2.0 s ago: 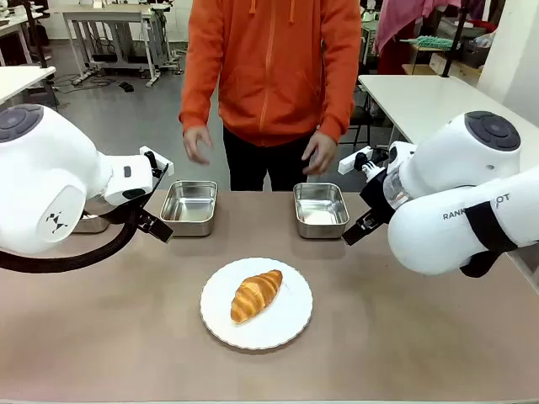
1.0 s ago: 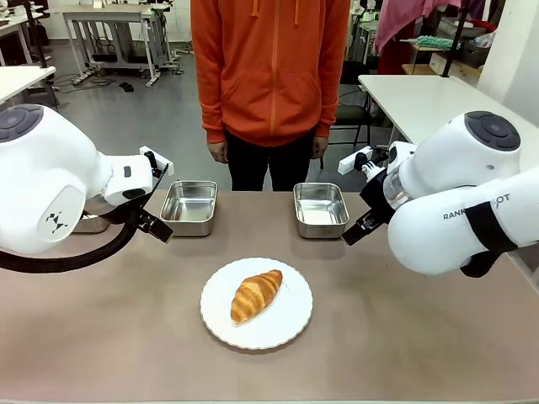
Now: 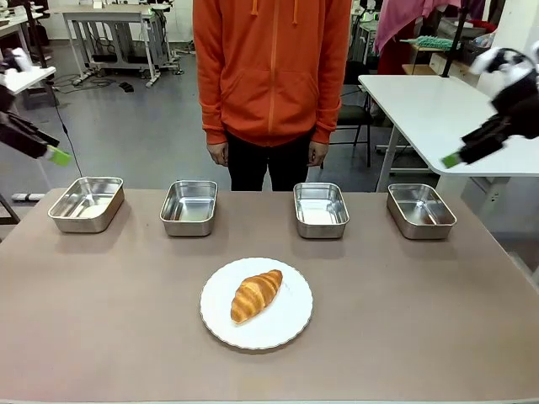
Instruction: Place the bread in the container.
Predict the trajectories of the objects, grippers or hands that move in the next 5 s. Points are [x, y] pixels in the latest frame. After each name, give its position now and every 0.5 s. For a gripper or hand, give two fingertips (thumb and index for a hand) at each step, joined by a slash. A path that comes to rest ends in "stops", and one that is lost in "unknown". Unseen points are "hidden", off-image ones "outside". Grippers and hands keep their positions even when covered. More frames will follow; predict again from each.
robot's left gripper: [69, 164]/[60, 148] [36, 173]/[38, 154] [31, 164]/[33, 145] [1, 133]/[4, 116] outside outside/[1, 104] stops
robot's right gripper: [464, 145]/[445, 163] [484, 147]/[473, 165] [486, 139]/[473, 157] [500, 109]/[488, 122] [509, 101]/[499, 110] stops

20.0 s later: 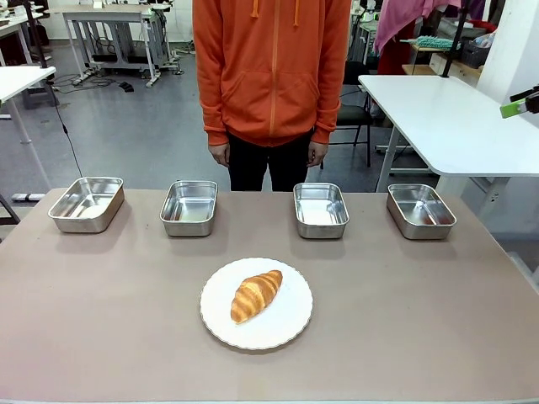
hand on the left: [229, 162]/[227, 167] [230, 162]/[229, 167] [231, 162]/[230, 167] [237, 160]/[235, 165] [245, 161]/[244, 166] [249, 160]/[249, 165] [238, 159]/[238, 164] [224, 161]/[223, 166] [219, 164]/[218, 170] [221, 165]/[221, 170] [223, 164]/[223, 169]
hand on the right: [309, 161]/[309, 166] [334, 164]/[339, 170] [358, 168]/[370, 174] [387, 174]/[409, 183] [385, 176]/[409, 184] stops
robot's right gripper: [510, 104]/[500, 112] [510, 104]/[500, 112] [510, 104]/[500, 112] [510, 104]/[500, 112] [510, 104]/[501, 112] [510, 104]/[501, 112] [510, 103]/[500, 111] [451, 85]/[428, 82] [347, 144]/[312, 137] [321, 174]/[284, 166] [328, 177]/[290, 166]

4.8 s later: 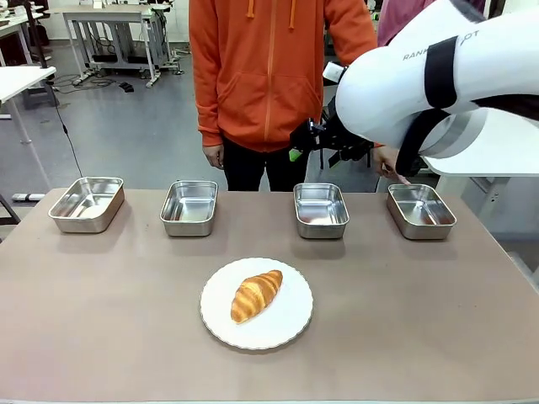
golden croissant: [256, 295] [256, 295] [256, 295] [256, 295] [256, 295] [256, 295] [256, 295] [256, 295] [255, 295] [255, 294] [264, 273]
robot's right gripper: [328, 166]/[292, 158] [310, 210]/[270, 192] [268, 256]/[233, 230] [259, 275]/[225, 251] [272, 281]/[240, 256] [273, 296]/[243, 271] [270, 306]/[240, 282] [264, 314]/[238, 295] [263, 312]/[241, 296] [262, 312]/[241, 296] [265, 291]/[242, 276]

